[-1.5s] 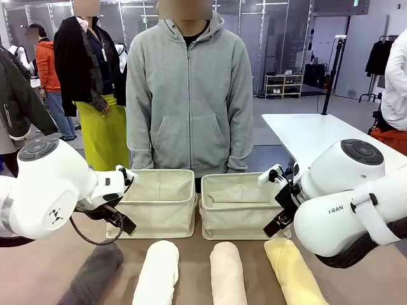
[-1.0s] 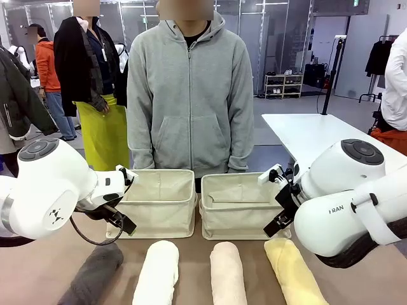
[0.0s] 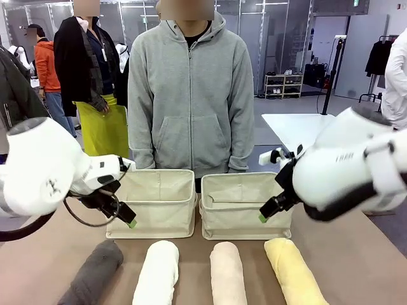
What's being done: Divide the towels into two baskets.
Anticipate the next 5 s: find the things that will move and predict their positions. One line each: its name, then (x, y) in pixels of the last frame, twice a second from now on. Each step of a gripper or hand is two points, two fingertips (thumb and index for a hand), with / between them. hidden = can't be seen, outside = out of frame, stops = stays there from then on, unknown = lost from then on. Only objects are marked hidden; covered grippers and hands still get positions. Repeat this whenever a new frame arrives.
hand on the right: outside outside outside outside (230, 179)/(234, 189) (232, 175)/(238, 186) (237, 169)/(246, 182) (242, 163)/(253, 177) (244, 162)/(257, 176) (239, 162)/(252, 176) (235, 161)/(248, 176)
robot's left gripper: (134, 222)/(114, 213) (100, 187)/(92, 200) (17, 181)/(25, 204) outside stops
robot's right gripper: (284, 208)/(262, 216) (298, 192)/(289, 179) (382, 199)/(388, 172) outside outside outside outside outside outside/(402, 194) (353, 229)/(334, 210) (328, 248)/(301, 234)

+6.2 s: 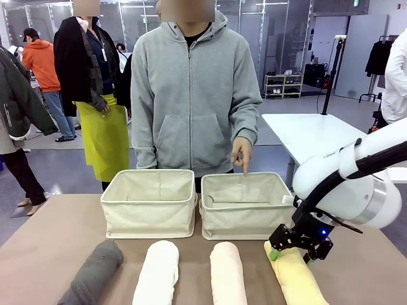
rolled yellow towel: (294, 276) (302, 261) (310, 245) (317, 230) (317, 228) (317, 226) (267, 196) (249, 180) (242, 181) (242, 183) (239, 193)
robot's right gripper: (301, 267)/(273, 259) (292, 271)/(277, 268) (293, 261)/(281, 260) (298, 221)/(290, 227) (291, 219)/(290, 229) (292, 218)/(290, 227) (245, 190)/(245, 198) (232, 178)/(234, 185) (226, 182)/(228, 188) (227, 181)/(231, 191) (229, 179)/(233, 191)

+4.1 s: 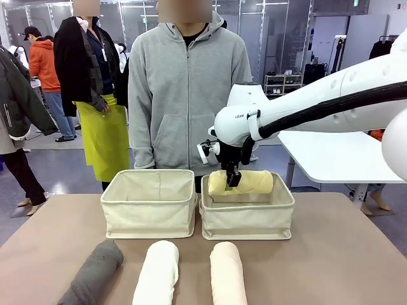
rolled yellow towel: (240, 182) (242, 184) (239, 195) (237, 200) stops
robot's right gripper: (226, 182)/(228, 188) (227, 179)/(232, 191) (229, 177)/(234, 191) (230, 173)/(235, 188) (230, 175)/(235, 190) (230, 175)/(235, 190) (248, 167)/(252, 180) (302, 164)/(301, 167) (387, 212)/(388, 198) outside outside

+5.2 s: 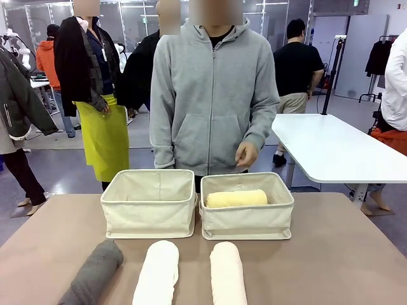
rolled pale pink towel: (228, 278) (228, 278) (228, 278) (228, 278) (228, 278) (228, 278) (228, 278) (228, 278) (225, 280) (235, 279) (258, 263)
hand on the right: (236, 161)/(238, 166) (238, 160)/(244, 170) (240, 159)/(250, 173) (235, 160)/(248, 176) (231, 160)/(244, 177) (228, 160)/(241, 177) (226, 160)/(240, 177) (227, 161)/(238, 170) stops
robot's right gripper: outside outside (384, 241)/(382, 219) (323, 248)/(300, 227) (282, 251)/(255, 237) (262, 259)/(234, 248) (246, 269)/(218, 260) (236, 285)/(211, 279) (227, 285)/(216, 283) (230, 283)/(217, 282) (261, 253)/(255, 260)

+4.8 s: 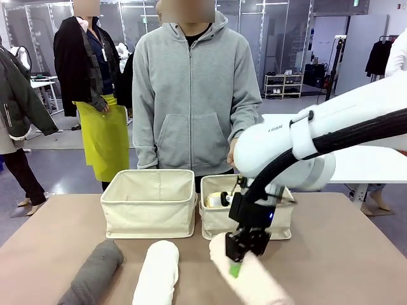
rolled pale pink towel: (249, 277) (272, 241) (274, 241) (257, 196) (245, 179) (244, 185) hidden hidden hidden hidden hidden
robot's right gripper: (245, 273)/(234, 276) (265, 239)/(264, 250) (267, 238)/(266, 249) (250, 185)/(253, 196) (236, 172)/(240, 180) (238, 182)/(242, 192) (238, 184)/(246, 201) (237, 178)/(246, 196) (237, 179)/(246, 197) (237, 179)/(246, 197) (248, 173)/(255, 191)

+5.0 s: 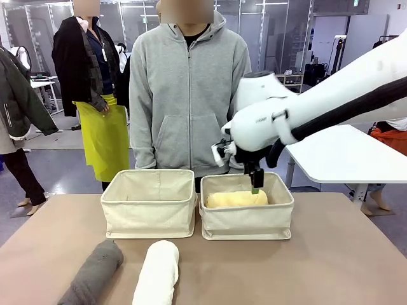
hand on the left: outside outside outside outside outside outside outside (161, 162)/(153, 180) (155, 161)/(147, 179) (150, 162)/(144, 180) (148, 163)/(142, 181)
robot's left gripper: outside outside outside outside outside outside outside outside (24, 208)/(22, 226) (54, 225)/(40, 236) (82, 243)/(60, 251)
robot's right gripper: (248, 173)/(255, 191) (297, 182)/(302, 198) (366, 205)/(370, 210) outside outside outside stops

